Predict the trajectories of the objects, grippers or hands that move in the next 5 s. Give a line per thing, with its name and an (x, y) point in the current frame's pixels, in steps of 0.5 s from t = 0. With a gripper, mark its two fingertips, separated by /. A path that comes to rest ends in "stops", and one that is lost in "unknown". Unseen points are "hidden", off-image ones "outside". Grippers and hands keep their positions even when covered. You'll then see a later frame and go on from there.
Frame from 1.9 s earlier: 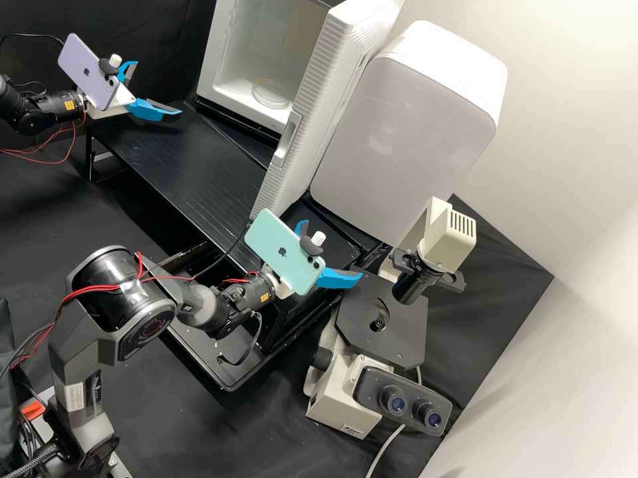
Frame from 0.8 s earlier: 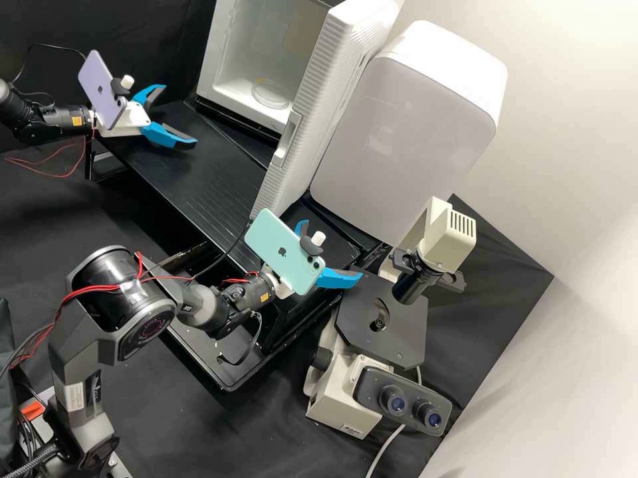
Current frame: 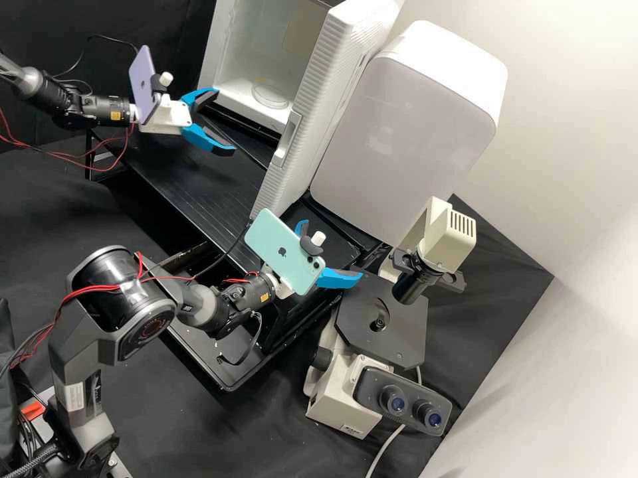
robot's left gripper: (228, 149)/(211, 96) (252, 139)/(232, 88) (267, 115)/(242, 76) (273, 110)/(242, 77) (280, 104)/(244, 77) (284, 101)/(247, 79) (274, 102)/(226, 72) (274, 103)/(227, 71) (275, 103)/(229, 62) (274, 104)/(228, 63) (274, 109)/(229, 72)

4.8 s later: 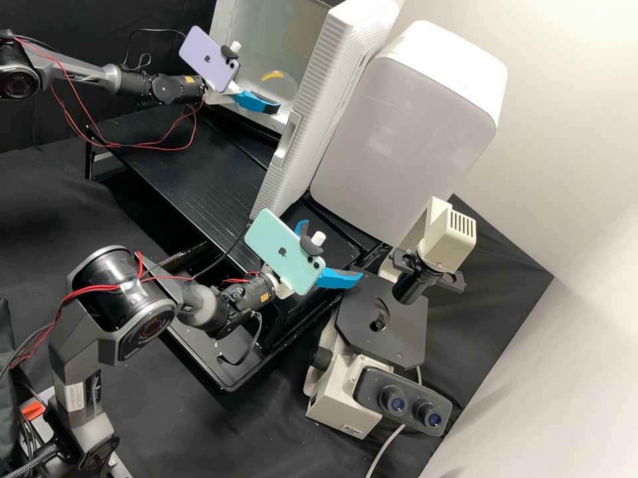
clear petri dish lid: (273, 96) (262, 116) (250, 137) (241, 153) stops
petri dish base with yellow marking: (278, 88) (272, 111) (266, 135) (261, 153) stops
robot's left gripper: (274, 107)/(229, 70) (273, 109)/(228, 72) (273, 109)/(228, 72) (273, 108)/(228, 71) (268, 114)/(226, 78) (258, 122)/(219, 84) (249, 142)/(216, 98) (239, 165)/(214, 117) (238, 168)/(214, 122) (226, 182)/(206, 136) (225, 180)/(205, 133)

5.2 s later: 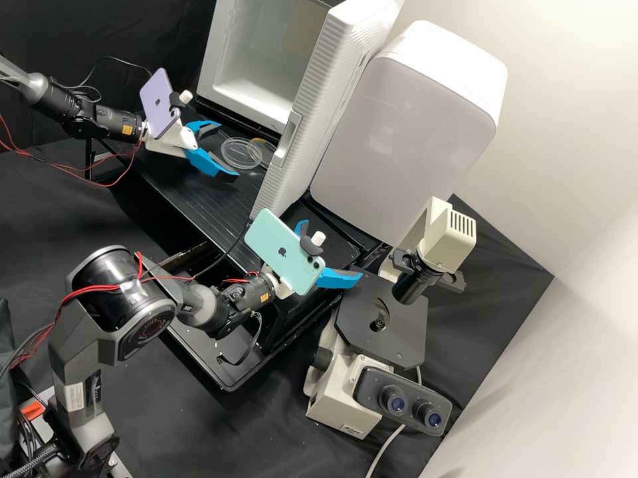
robot's left gripper: (231, 177)/(211, 130) (231, 190)/(220, 148) (232, 183)/(217, 144) (232, 179)/(212, 142) (241, 181)/(221, 144) (246, 185)/(227, 146) (259, 160)/(234, 123) (258, 171)/(235, 134) (240, 180)/(218, 142) (236, 184)/(216, 147) (239, 191)/(221, 153)

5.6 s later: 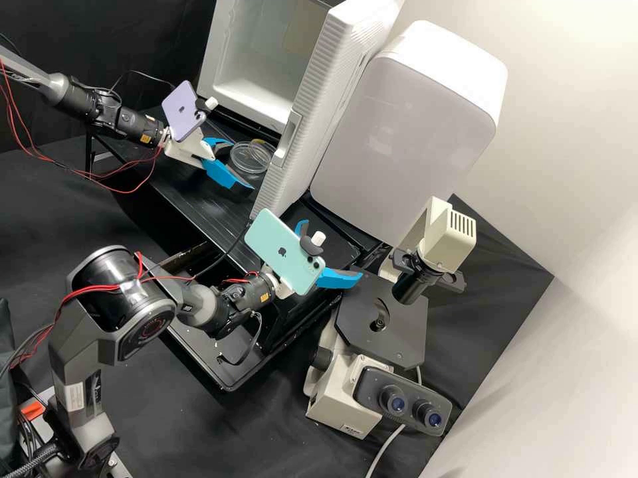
clear petri dish lid: (250, 157) (256, 159) (257, 159) (258, 159) stops
robot's left gripper: (246, 190)/(228, 152) (254, 191)/(235, 151) (256, 189)/(236, 148) (262, 185)/(238, 146) (265, 190)/(242, 150) (266, 188)/(241, 149) (263, 191)/(240, 151) (253, 202)/(236, 158) (249, 206)/(235, 163) (247, 210)/(235, 166) (256, 206)/(243, 162)

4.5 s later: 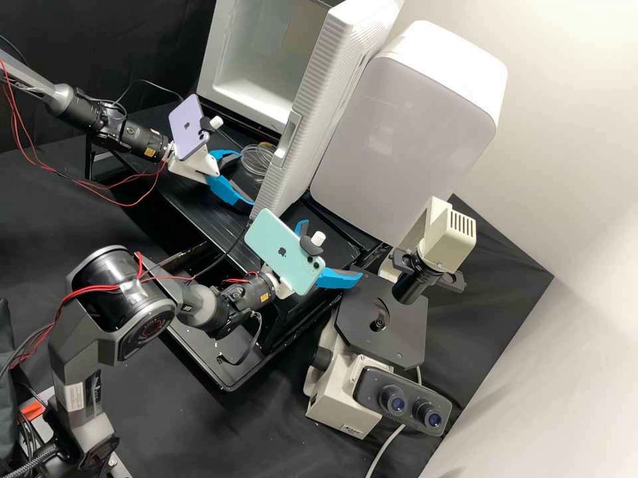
robot's left gripper: (247, 210)/(235, 166) (256, 206)/(243, 162) (265, 198)/(246, 156) (267, 190)/(244, 151) (266, 190)/(244, 151) (266, 189)/(243, 149) (274, 171)/(242, 130) (273, 174)/(241, 132) (274, 175)/(238, 133) (277, 179)/(239, 136) (271, 164)/(253, 146)

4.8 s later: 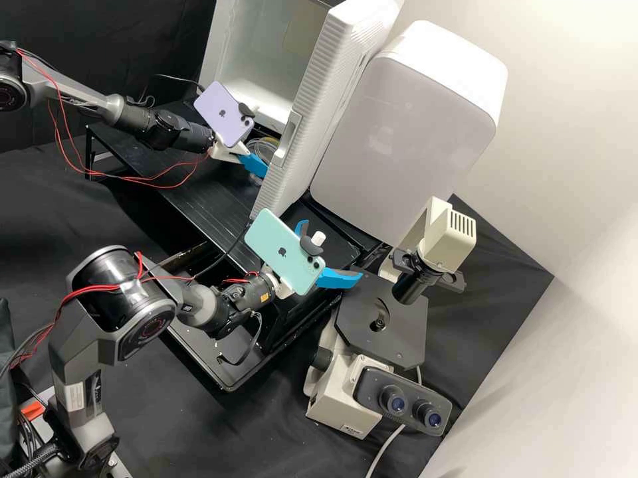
robot's left gripper: (277, 178)/(238, 136) (270, 163)/(253, 145) (268, 163)/(251, 144) (268, 162)/(250, 143) (268, 162)/(250, 143) (268, 161)/(250, 143) (269, 162)/(251, 143) (271, 165)/(254, 145) stops

